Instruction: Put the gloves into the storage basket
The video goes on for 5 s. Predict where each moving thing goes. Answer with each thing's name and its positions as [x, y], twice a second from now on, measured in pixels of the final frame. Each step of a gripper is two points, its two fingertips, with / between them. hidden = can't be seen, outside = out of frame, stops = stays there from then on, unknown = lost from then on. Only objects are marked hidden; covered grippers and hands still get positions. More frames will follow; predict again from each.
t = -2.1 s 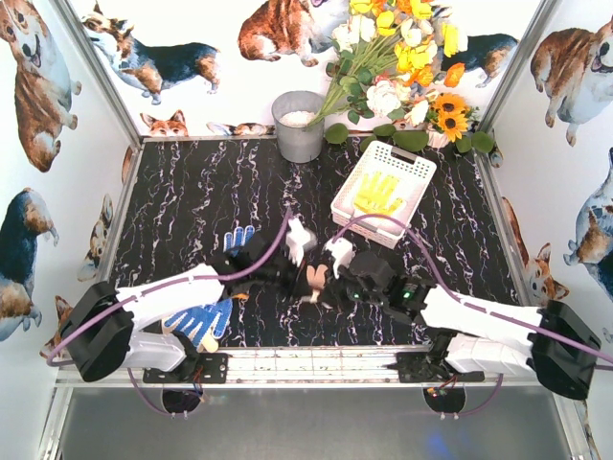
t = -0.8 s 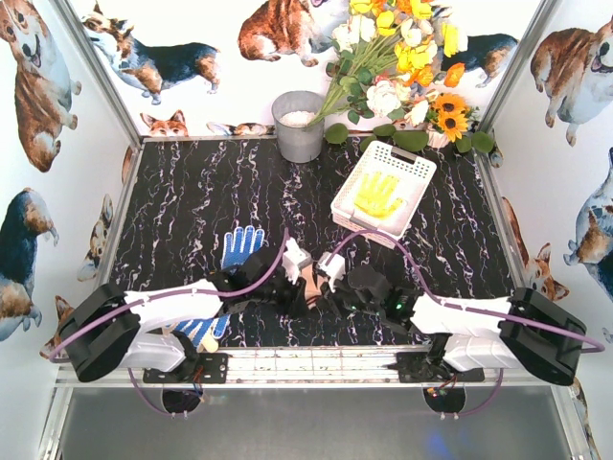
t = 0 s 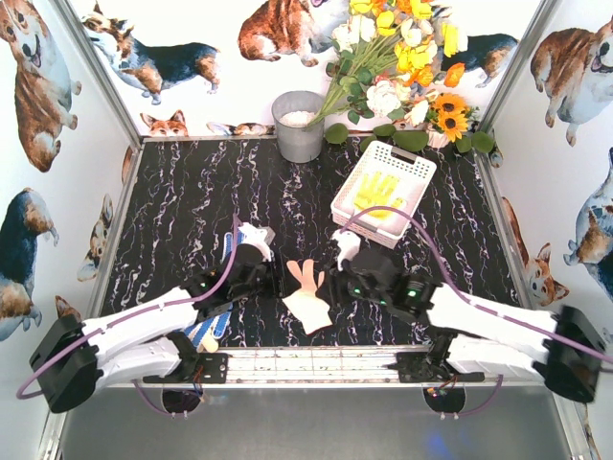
white knit glove with red cuff edge: [307, 294] [307, 294] [314, 289] [320, 286] [320, 286] [320, 286] [318, 286] stops
robot's left gripper: [289, 284]/[299, 284] [292, 289]/[295, 288] [302, 281]/[304, 281] [308, 271]/[316, 271] [310, 278]/[315, 278] [320, 293]/[324, 294] [316, 298]/[320, 299] [291, 276]/[316, 280] [180, 267]/[209, 250] [133, 309]/[148, 279] [157, 316]/[164, 296]
robot's right gripper: [317, 293]/[323, 289] [309, 309]/[311, 309] [323, 308]/[326, 308] [324, 290]/[329, 291] [326, 270]/[327, 270] [327, 269]/[328, 269] [329, 268]/[329, 268] [325, 251]/[332, 251] [366, 243]/[374, 245] [388, 254]/[396, 257] [386, 256]/[394, 259]

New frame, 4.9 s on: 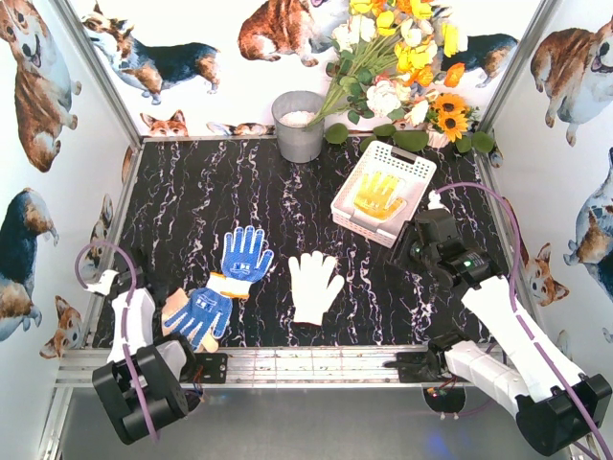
white knit glove with red cuff edge: [187, 320] [179, 312] [171, 253] [203, 237] [271, 253] [278, 261] [284, 267] [291, 270] [292, 267] [325, 254] [324, 254]
blue dotted work glove: [203, 310] [198, 305] [181, 279] stops
robot's left gripper: [156, 320]/[165, 294] [155, 288]/[155, 288] [167, 228]/[167, 228] [208, 207]/[208, 207] [276, 226]/[276, 226] [290, 235]/[290, 235] [294, 247]/[294, 247] [296, 247]/[296, 247] [291, 244]/[301, 249] [246, 200]/[273, 208] [229, 209]/[259, 216]
robot's right gripper: [386, 256]/[394, 259] [386, 257]/[394, 260] [371, 250]/[380, 252] [352, 258]/[360, 259] [308, 258]/[316, 257] [291, 259]/[297, 256] [294, 266]/[301, 261] [294, 267]/[305, 259] [303, 257]/[303, 257] [337, 239]/[337, 239] [334, 227]/[335, 227]

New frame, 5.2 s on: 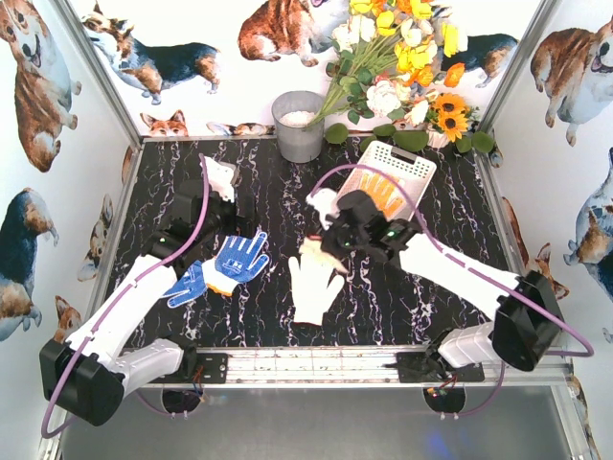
white knit glove with red cuff edge: [323, 255] [314, 268] [312, 282] [312, 286] [312, 286] [313, 286] [314, 286] [315, 286] [314, 283] [313, 279] [313, 278]
robot's left gripper: [229, 209]/[260, 217] [231, 211]/[261, 219] [252, 251]/[277, 253] [277, 299]/[289, 295] [285, 308]/[296, 305] [288, 310]/[296, 308] [293, 313]/[301, 311] [289, 295]/[305, 302] [282, 291]/[298, 307] [292, 297]/[304, 317] [300, 300]/[308, 314]
robot's right gripper: [321, 248]/[321, 247] [313, 287]/[313, 287] [312, 296]/[326, 288] [329, 301]/[338, 305] [321, 298]/[326, 303] [325, 298]/[332, 303] [325, 295]/[331, 300] [324, 297]/[330, 302] [324, 293]/[324, 293] [325, 283]/[325, 283] [325, 282]/[325, 282]

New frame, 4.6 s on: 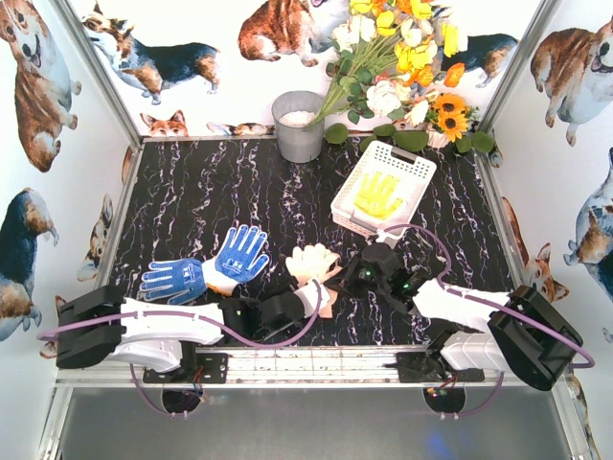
white knit glove with red cuff edge: [314, 280] [314, 280] [314, 280] [316, 278] [317, 277] [319, 277] [320, 278] [325, 279] stops
white knit glove with red cuff edge: [313, 278] [313, 278] [313, 278] [315, 275] [315, 275] [317, 275] [318, 275] [322, 276] stops
robot's left gripper: [294, 297]/[306, 316] [301, 301]/[308, 313] [304, 306]/[307, 310] [307, 306]/[307, 306] [316, 304]/[316, 304] [325, 310]/[325, 310] [332, 308]/[332, 308] [341, 302]/[341, 302] [343, 302]/[343, 302] [331, 290]/[343, 298] [282, 272]/[294, 272]
robot's right gripper: [326, 283]/[326, 283] [325, 282]/[325, 282] [325, 281]/[325, 281] [327, 279]/[327, 279] [328, 276]/[328, 276] [332, 278]/[332, 278] [333, 276]/[338, 279] [337, 279]/[347, 284] [337, 292]/[344, 297] [343, 296]/[344, 296] [346, 297]/[346, 297]

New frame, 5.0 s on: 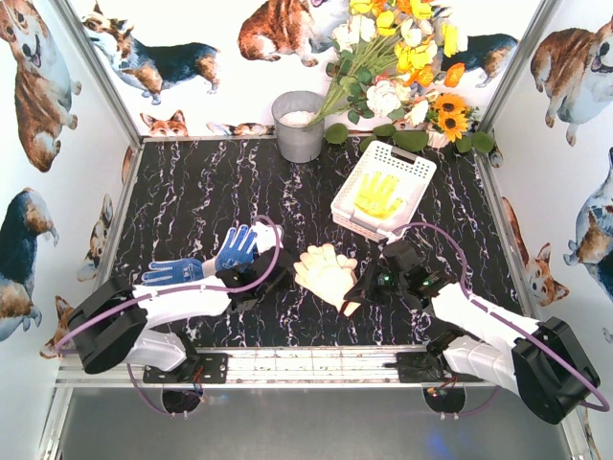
robot's left gripper: [282, 272]/[294, 273] [291, 276]/[297, 275] [295, 277]/[297, 277] [296, 274]/[296, 274] [293, 271]/[293, 271] [295, 270]/[295, 270] [294, 269]/[294, 269] [293, 268]/[293, 268] [293, 268]/[293, 268] [288, 267]/[293, 266] [294, 262]/[298, 261]

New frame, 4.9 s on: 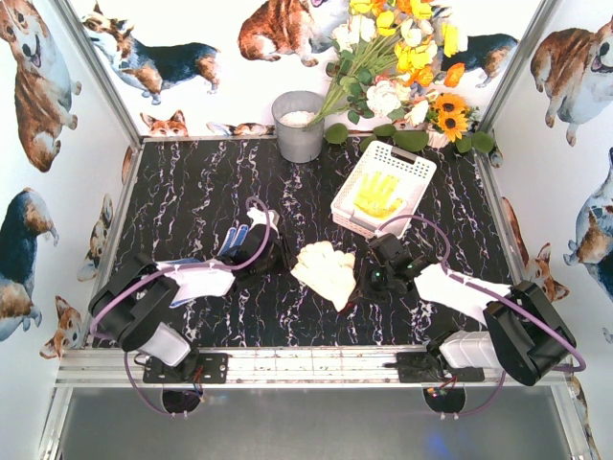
white knit glove with red cuff edge: [326, 275] [326, 275] [325, 274] [323, 274] [322, 274] [322, 274] [322, 273] [322, 272] [322, 273] [323, 280] [315, 317]
white knit glove with red cuff edge: [324, 274] [324, 274] [323, 273] [321, 273] [320, 273] [320, 273] [320, 272] [320, 271] [321, 272] [322, 279] [314, 316]
robot's left gripper: [292, 260]/[296, 260] [297, 263]/[297, 263] [295, 260]/[295, 260] [289, 265]/[289, 265] [288, 268]/[288, 268] [288, 268]/[288, 268] [288, 268]/[288, 268] [286, 255]/[293, 255] [318, 272]/[320, 272] [320, 288]/[321, 288] [305, 326]/[307, 328]
robot's right gripper: [351, 299]/[351, 299] [349, 299]/[349, 299] [348, 299]/[348, 299] [347, 298]/[348, 299] [346, 296]/[350, 297] [352, 296]/[354, 297] [353, 294]/[353, 294] [349, 286]/[358, 288] [348, 270]/[360, 274] [346, 269]/[358, 273] [344, 292]/[355, 295]

